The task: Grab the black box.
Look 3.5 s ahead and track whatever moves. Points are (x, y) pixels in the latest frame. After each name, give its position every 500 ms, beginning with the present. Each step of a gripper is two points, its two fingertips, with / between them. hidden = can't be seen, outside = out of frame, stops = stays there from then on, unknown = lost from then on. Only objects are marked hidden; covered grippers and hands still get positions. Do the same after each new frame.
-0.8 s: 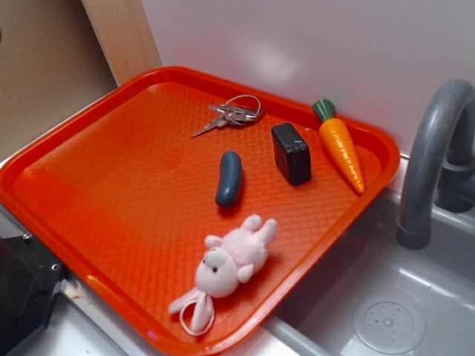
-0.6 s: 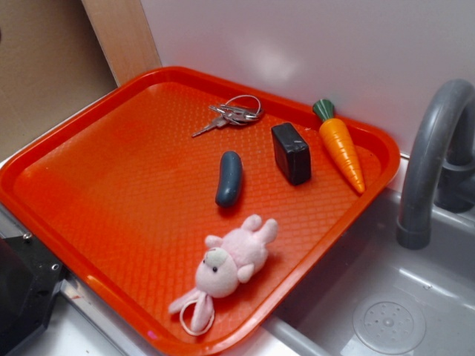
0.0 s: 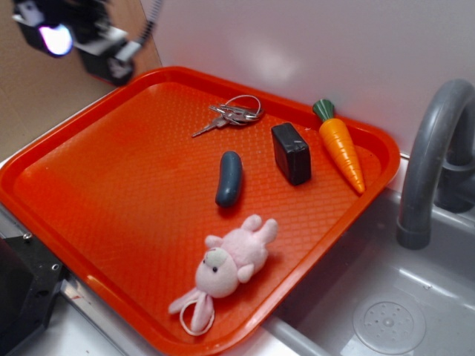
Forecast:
black box: (291, 154) (291, 154) (291, 154) (291, 153) (291, 153) (253, 123) (191, 73) (141, 33)
orange toy carrot: (340, 146) (340, 146) (340, 146) (340, 146) (333, 134) (324, 123) (320, 124) (316, 125)
robot's right gripper: (70, 49)/(118, 68) (172, 85)/(237, 82) (233, 139)/(297, 127) (263, 147)/(325, 135) (268, 158)/(327, 148) (268, 171)/(307, 168) (180, 60)/(211, 66) (160, 50)/(182, 57)

